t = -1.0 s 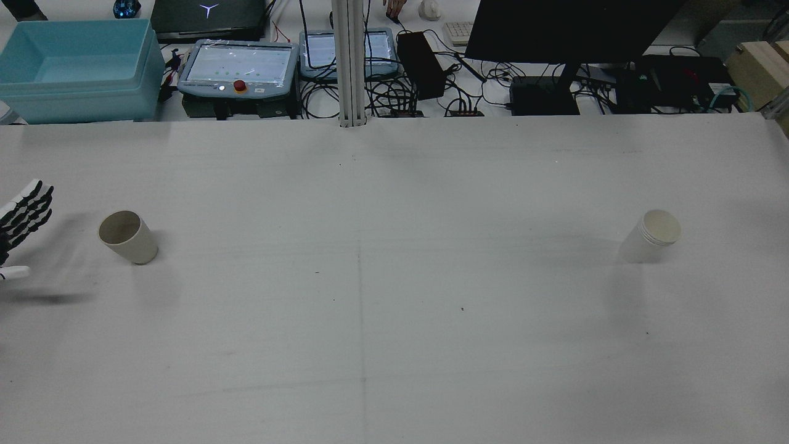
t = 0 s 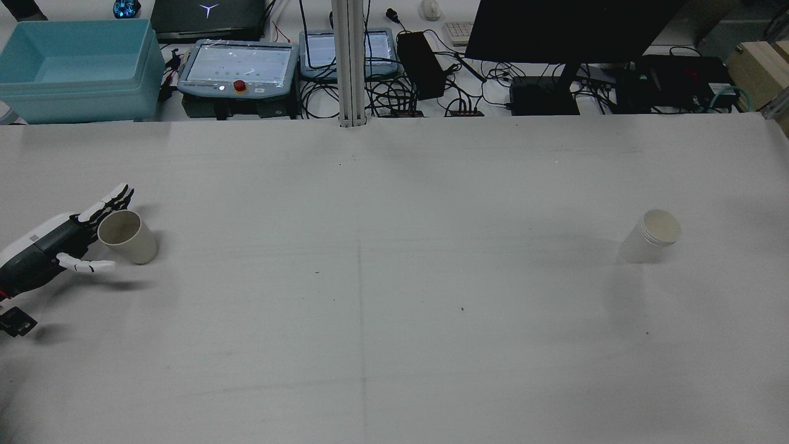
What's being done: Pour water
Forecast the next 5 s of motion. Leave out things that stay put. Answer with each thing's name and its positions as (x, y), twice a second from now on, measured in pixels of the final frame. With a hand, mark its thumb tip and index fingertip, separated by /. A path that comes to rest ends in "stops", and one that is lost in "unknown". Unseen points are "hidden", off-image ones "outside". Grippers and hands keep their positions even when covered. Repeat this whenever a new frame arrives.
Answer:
beige cup: (128, 237) (130, 236) (140, 232) (140, 227) (142, 205) (153, 165) (172, 143) (174, 141) stops
stack of white paper cups: (650, 236) (650, 236) (650, 236) (650, 236) (650, 236) (650, 236) (650, 236) (650, 236) (643, 234) (604, 212) (586, 147)
left robot hand: (115, 265)/(127, 185) (138, 254)/(144, 176) (154, 243)/(173, 187) (154, 233)/(173, 198) (156, 207)/(177, 185) (166, 162)/(191, 141) (185, 138)/(210, 112) (187, 134)/(213, 110) stops
right robot hand: outside outside outside outside outside outside (774, 241)/(745, 183) (671, 269)/(659, 210) (637, 260)/(620, 206) (589, 235)/(575, 203) (569, 175)/(561, 149)

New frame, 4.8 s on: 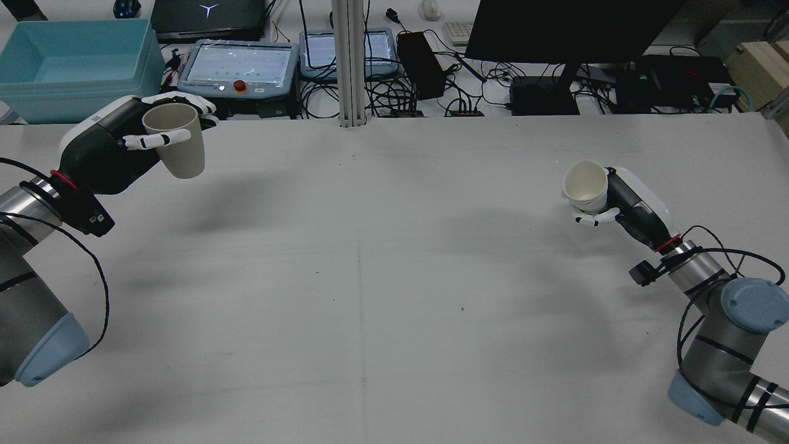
beige cup: (176, 139) (183, 145) (205, 148) (231, 150) (248, 149) (243, 147) (205, 141) (118, 145) (46, 172) (17, 205) (1, 224)
stack of white paper cups: (587, 189) (584, 74) hidden hidden hidden (333, 81) (453, 69) (650, 54) (772, 109) (784, 149) (783, 154)
left robot hand: (190, 134)/(216, 109) (200, 140)/(222, 116) (223, 151)/(247, 117) (250, 158)/(274, 118) (268, 157)/(292, 118) (264, 154)/(288, 114) (222, 143)/(251, 107) (131, 145)/(165, 109) (58, 176)/(90, 135) (22, 205)/(52, 165) (0, 218)/(30, 181)
right robot hand: (576, 216)/(563, 194) (557, 104)/(557, 70) outside outside (347, 26)/(341, 8) (340, 121)/(338, 53) (440, 105)/(459, 49) (615, 81)/(634, 45) (747, 112)/(763, 91) (769, 147)/(787, 126) (766, 158)/(784, 136)

